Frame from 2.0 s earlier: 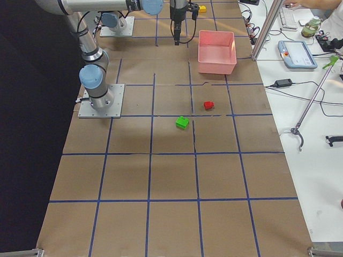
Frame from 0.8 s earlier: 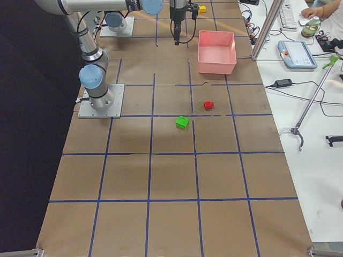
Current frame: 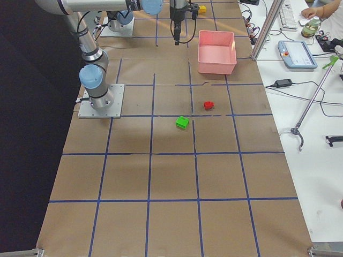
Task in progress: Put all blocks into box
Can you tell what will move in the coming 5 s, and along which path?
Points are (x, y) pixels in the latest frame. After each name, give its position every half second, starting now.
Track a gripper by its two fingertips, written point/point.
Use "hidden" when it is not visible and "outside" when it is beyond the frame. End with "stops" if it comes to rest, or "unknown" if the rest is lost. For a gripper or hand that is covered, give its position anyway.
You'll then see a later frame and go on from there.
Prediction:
blue block: hidden hidden hidden hidden hidden hidden hidden hidden hidden (212, 25) (211, 35)
robot's left gripper: outside outside/(180, 4) (180, 4)/(182, 8) (181, 5)/(183, 10) (182, 8)/(183, 11) (184, 7)/(184, 8) (188, 6)/(188, 6) (199, 4)/(199, 4) (206, 16)/(206, 16) (212, 27)/(212, 28) (213, 28)/(211, 31)
robot's right gripper: (178, 35)/(177, 45) (178, 35)/(177, 45) (178, 35)/(177, 45) (178, 36)/(177, 46) (178, 36)/(177, 46) (178, 36)/(177, 47) (181, 39)/(182, 49) (185, 50)/(191, 61) (203, 67)/(210, 77) (214, 81)/(220, 93) (210, 94)/(215, 105)

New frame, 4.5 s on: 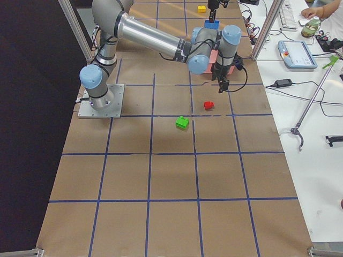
red block: (208, 105) (208, 105) (208, 105) (210, 104) (211, 102) (211, 83) (212, 64) (212, 51) hidden hidden hidden
blue block: (212, 25) (211, 35) (209, 46) (209, 49) (209, 49) (209, 49) (209, 49) (209, 49) (209, 49) hidden hidden
yellow block: (202, 9) (202, 9) (202, 9) (202, 9) (202, 9) hidden hidden hidden (203, 6) (207, 9) (214, 15)
robot's left gripper: (212, 27)/(212, 28) (213, 28)/(211, 31) (213, 17)/(211, 23) (206, 3)/(207, 9) (198, 3)/(200, 9) (198, 6)/(199, 12) (198, 8)/(199, 13) (199, 9)/(200, 13) (200, 9)/(200, 12) (202, 6)/(202, 9) (213, 13)/(211, 17)
robot's right gripper: (214, 81)/(220, 93) (210, 94)/(215, 105) (204, 98)/(208, 110) (205, 101)/(207, 109) (209, 101)/(210, 106) (215, 84)/(216, 88) (213, 55)/(213, 59) (206, 53)/(206, 57) (211, 53)/(210, 60) (214, 50)/(214, 60) (211, 71)/(214, 83)

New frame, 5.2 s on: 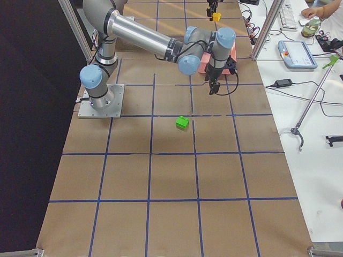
green block: (182, 123) (182, 123) (182, 123) (182, 123) (182, 123) (183, 123) (183, 123) (195, 101) (206, 80) (215, 64) (219, 61)
yellow block: (216, 17) (213, 32) (209, 45) (206, 53) (205, 56) stops
robot's left gripper: (214, 17)/(211, 22) (211, 35)/(207, 39) (210, 42)/(205, 46) (214, 34)/(207, 40) (207, 14)/(202, 20) outside/(192, 6) outside outside outside stops
robot's right gripper: (206, 81)/(211, 94) (188, 100)/(193, 114) (179, 107)/(190, 117) (177, 113)/(190, 119) (178, 118)/(191, 124) (178, 119)/(191, 125) (179, 120)/(189, 125) (185, 115)/(194, 120) (202, 86)/(209, 93) (219, 53)/(223, 60) (225, 48)/(228, 56)

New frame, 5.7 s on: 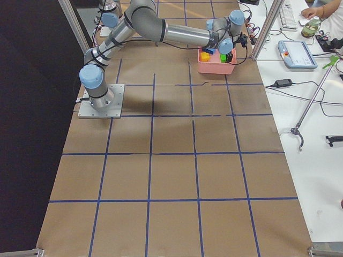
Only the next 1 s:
robot's right gripper: (224, 54)/(226, 63) (220, 45)/(222, 55) (210, 42)/(211, 52)

